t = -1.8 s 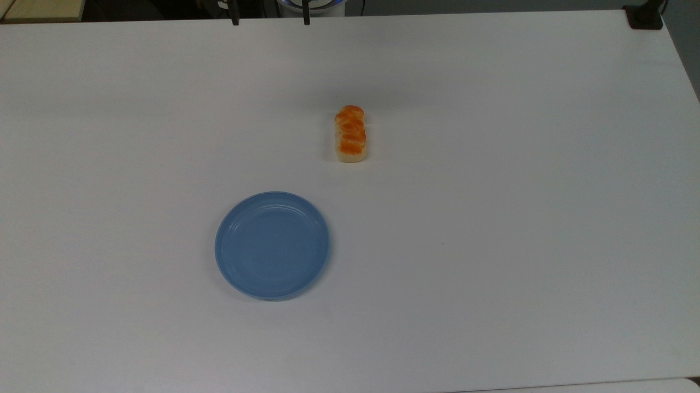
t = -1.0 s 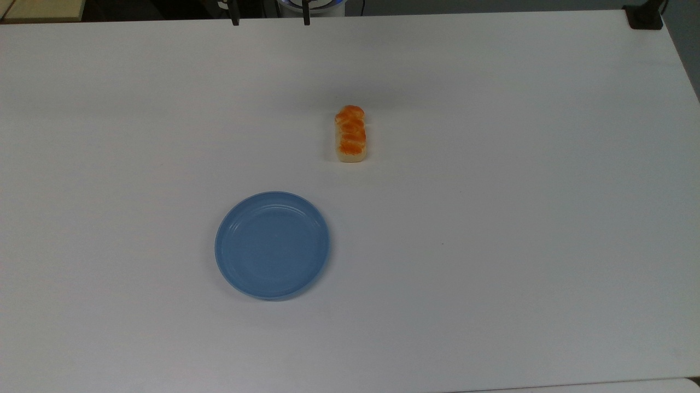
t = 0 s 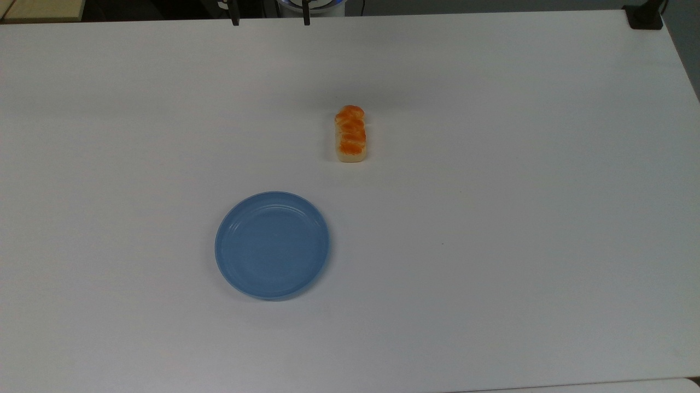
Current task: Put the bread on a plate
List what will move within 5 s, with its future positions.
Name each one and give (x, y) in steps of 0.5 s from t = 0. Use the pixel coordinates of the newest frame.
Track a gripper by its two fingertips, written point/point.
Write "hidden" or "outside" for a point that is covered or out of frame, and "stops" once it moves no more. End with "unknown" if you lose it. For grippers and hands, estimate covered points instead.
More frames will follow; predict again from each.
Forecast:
golden bread roll: (351, 134) (351, 134) (351, 134) (351, 134) (351, 134) (351, 135) (350, 134) (352, 134) (344, 146) (297, 191) (281, 214)
black two-finger gripper: (236, 24)/(307, 24) (248, 31)/(315, 29) (269, 46)/(332, 43) (316, 87)/(372, 83) (323, 111)/(373, 111) (317, 128)/(364, 130) (327, 133)/(364, 133) (342, 130)/(358, 132) (335, 140)/(348, 142) (288, 182)/(303, 187) (272, 206)/(286, 211)

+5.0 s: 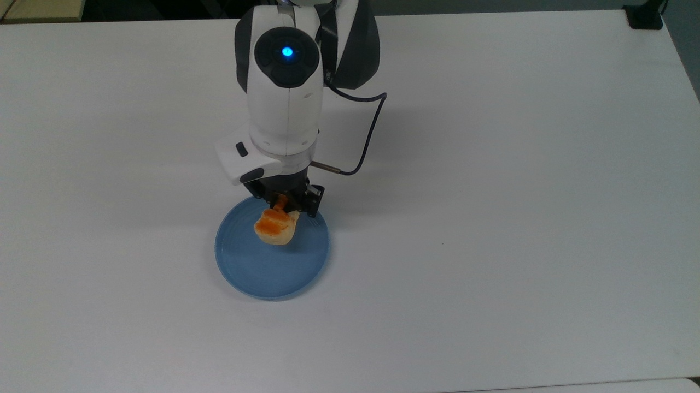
golden bread roll: (281, 214) (271, 230) (276, 236) stops
black two-finger gripper: (272, 206)/(287, 211) (262, 223)/(277, 228) (260, 230)/(289, 239) (253, 227)/(294, 241) (245, 222)/(297, 240) (234, 196)/(289, 215) (214, 110)/(278, 132) (210, 50)/(279, 69) outside (221, 0)/(290, 15) (221, 0)/(290, 14)

